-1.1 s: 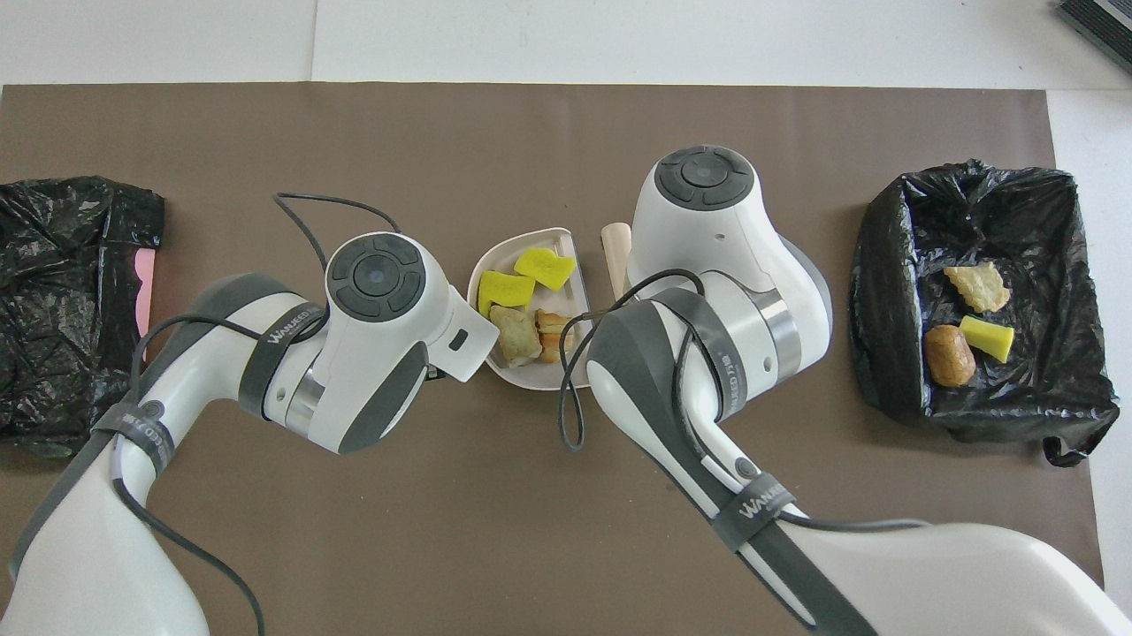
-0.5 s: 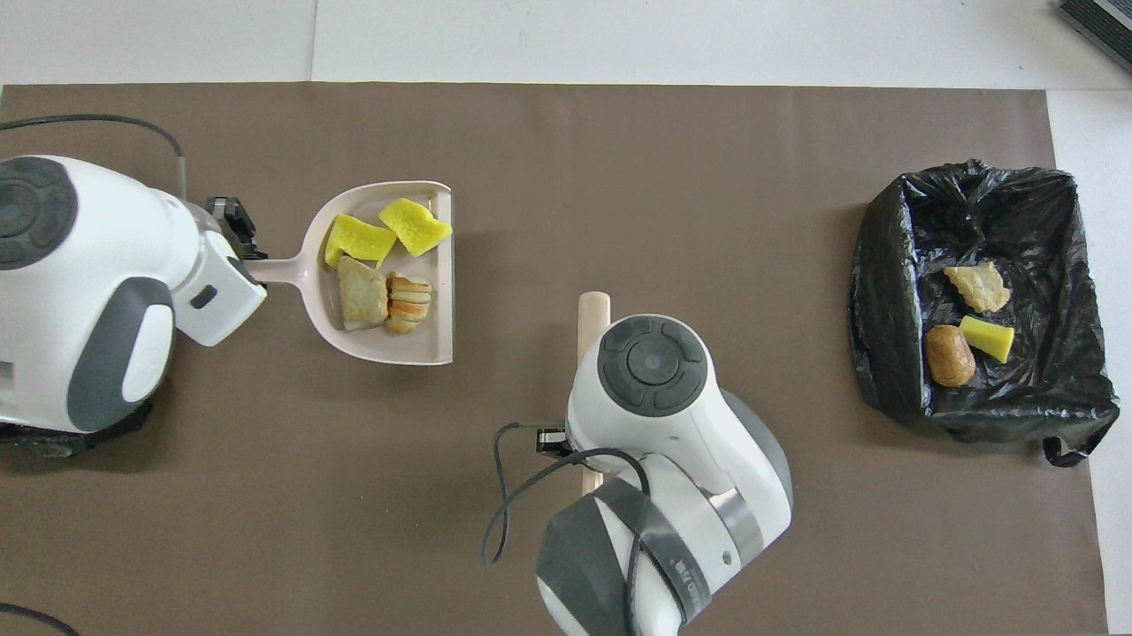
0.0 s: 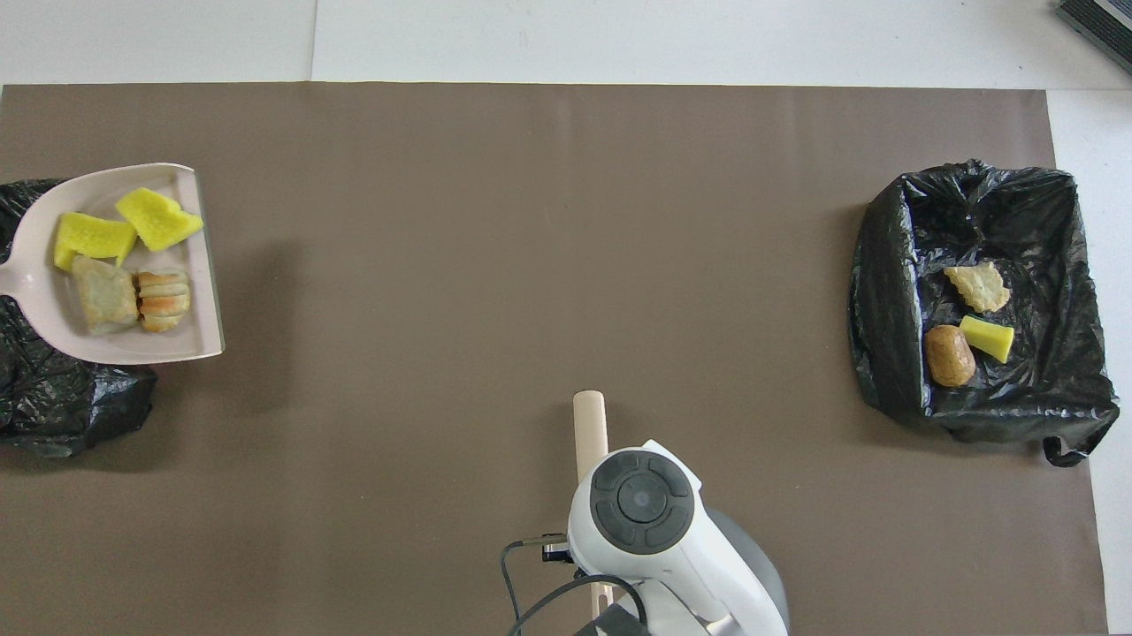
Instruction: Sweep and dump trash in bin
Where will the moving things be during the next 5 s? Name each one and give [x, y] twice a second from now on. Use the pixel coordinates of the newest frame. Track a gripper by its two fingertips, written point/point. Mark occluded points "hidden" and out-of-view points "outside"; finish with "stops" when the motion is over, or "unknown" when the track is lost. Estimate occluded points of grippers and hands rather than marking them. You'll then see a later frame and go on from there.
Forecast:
beige dustpan: [99, 265] [4, 283] hidden hidden hidden [49, 300] [193, 253] [379, 246] [497, 237] [558, 230] [567, 238]
beige hand brush: [596, 507] [585, 523] stops
yellow sponge piece: [157, 217] [4, 233] hidden hidden hidden hidden hidden hidden hidden hidden hidden
yellow sponge piece: [94, 238] hidden hidden [4, 302] [0, 313] hidden hidden hidden [0, 313] stops
pale tan food chunk: [103, 295] hidden hidden [57, 354] [53, 357] [53, 357] [53, 357] hidden [53, 357] stops
striped bread piece: [163, 299] [9, 307] hidden [13, 360] [11, 367] [11, 367] [11, 367] hidden [11, 367] stops
robot's left gripper: outside outside outside outside outside outside [119, 338]/[95, 320] [344, 337]/[319, 327] [508, 325]/[484, 321] [558, 305]/[535, 302] [575, 309]/[553, 308]
robot's right gripper: [611, 549]/[591, 550] [600, 571]/[581, 573] [598, 570]/[579, 571] [599, 570]/[574, 571] [618, 504]/[549, 502] [687, 386]/[615, 377] [807, 312]/[733, 293] [914, 302]/[827, 285] [1022, 292]/[921, 267] outside/[1057, 296] outside/[1082, 322]

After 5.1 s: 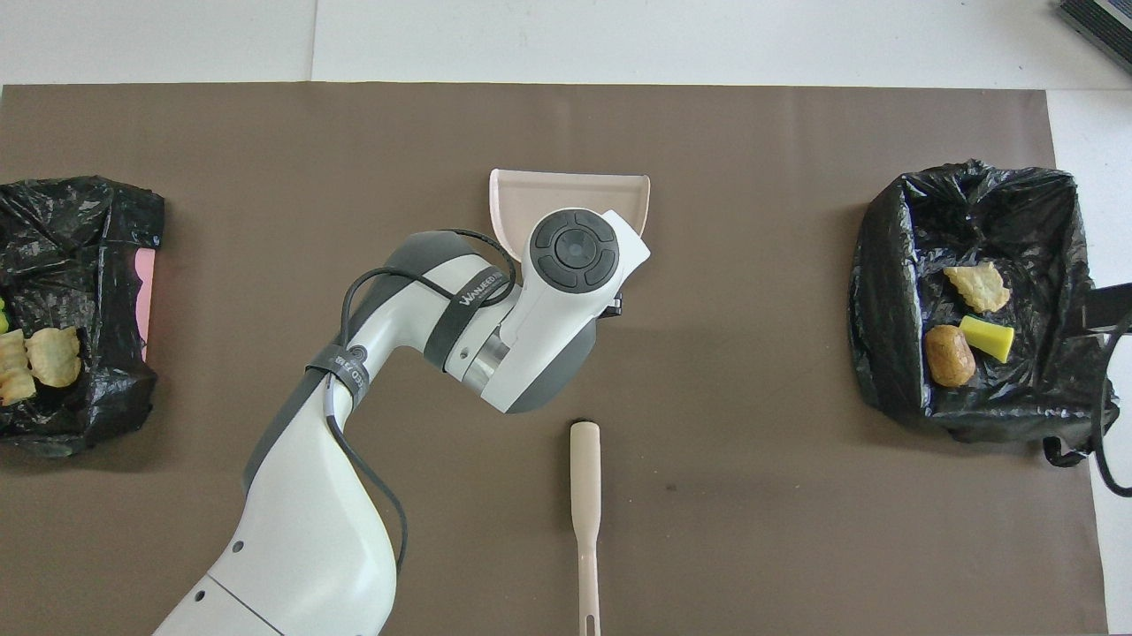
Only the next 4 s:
robot's left gripper: [575, 309]/[553, 307] [579, 296]/[512, 293] [410, 288]/[327, 277] [192, 276]/[97, 254] [60, 314]/outside [42, 324]/outside stops

